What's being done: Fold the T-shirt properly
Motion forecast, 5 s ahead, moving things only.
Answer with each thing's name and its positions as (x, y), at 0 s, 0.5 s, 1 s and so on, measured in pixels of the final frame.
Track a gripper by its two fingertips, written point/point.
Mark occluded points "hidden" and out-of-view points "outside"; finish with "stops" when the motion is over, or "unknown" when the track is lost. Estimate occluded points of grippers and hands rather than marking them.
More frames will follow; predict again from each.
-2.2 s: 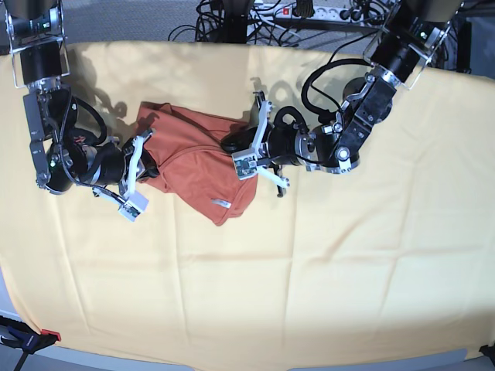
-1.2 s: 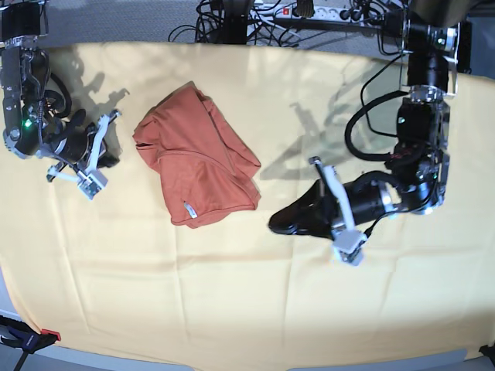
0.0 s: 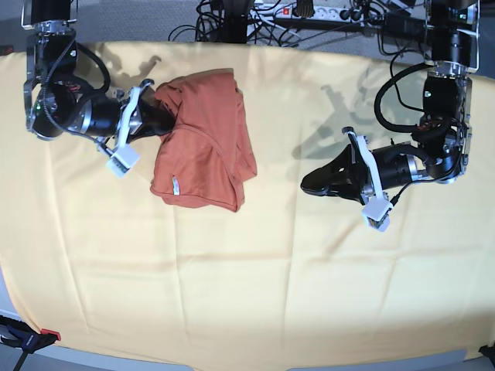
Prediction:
rust-red T-shirt: (204, 141) (204, 141) (204, 141) (202, 143) (206, 150) (212, 153) (217, 151) (217, 151) (218, 152) (223, 154) (229, 156)
robot's left gripper: (305, 185)/(305, 185) (266, 189)/(265, 189) (243, 200)/(226, 176) (249, 199)/(231, 179) (234, 196)/(232, 193) (251, 192)/(249, 190) (250, 189)/(248, 186) (250, 191)/(248, 189) (252, 194)/(250, 191) (284, 193)/(282, 192) (303, 184)/(301, 182)
robot's right gripper: (177, 129)/(176, 130) (156, 145)/(155, 145) (155, 141)/(151, 146) (158, 140)/(149, 148) (156, 141)/(150, 147) (157, 141)/(151, 147) (180, 139)/(161, 159) (193, 131)/(172, 152) (181, 136)/(179, 138) (176, 135)/(175, 137) (177, 136)/(175, 137)

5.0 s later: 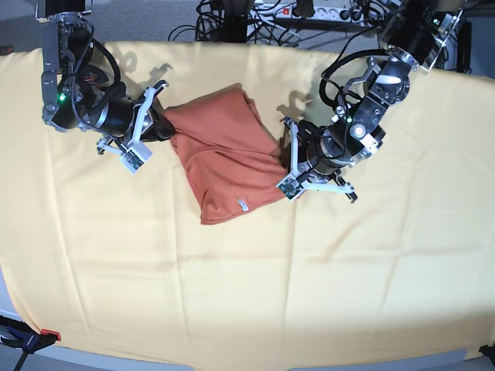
rust-red T-shirt: (229, 156) (242, 162) (251, 164) (251, 165) (254, 168) (252, 162) (252, 162) (252, 162) (252, 161) (250, 155) (249, 151)
robot's left gripper: (303, 184)/(301, 182) (321, 190)/(320, 189) (339, 206)/(334, 202) (306, 204)/(302, 200) (334, 225)/(323, 217) (365, 233)/(338, 218) (369, 222)/(343, 209) (352, 191)/(328, 174) (352, 191)/(328, 174) (352, 191)/(328, 174) (344, 185)/(326, 170)
robot's right gripper: (177, 136)/(175, 137) (186, 136)/(184, 138) (195, 144)/(184, 156) (195, 145)/(184, 158) (195, 144)/(183, 157) (193, 140)/(182, 152) (205, 138)/(194, 152) (209, 111)/(196, 132) (211, 111)/(201, 124) (210, 97)/(209, 99) (217, 101)/(208, 115)

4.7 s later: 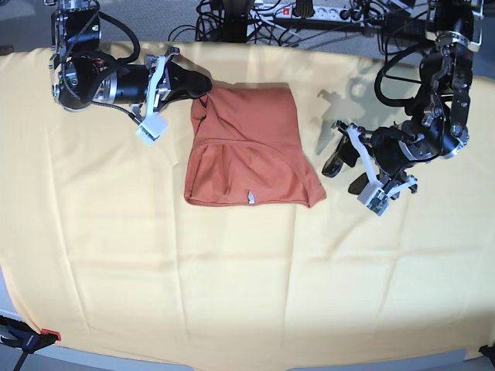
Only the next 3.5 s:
robot's left gripper: (350, 191)/(327, 173) (336, 168)/(336, 168) (318, 134)/(317, 134) (334, 100)/(334, 99) (368, 10)/(368, 9) outside outside (332, 16)/(332, 16)
robot's right gripper: (212, 89)/(211, 90) (210, 133)/(209, 134) (172, 151)/(171, 152) (120, 110)/(119, 111) (111, 21)/(110, 21) outside outside (146, 11)/(145, 11)

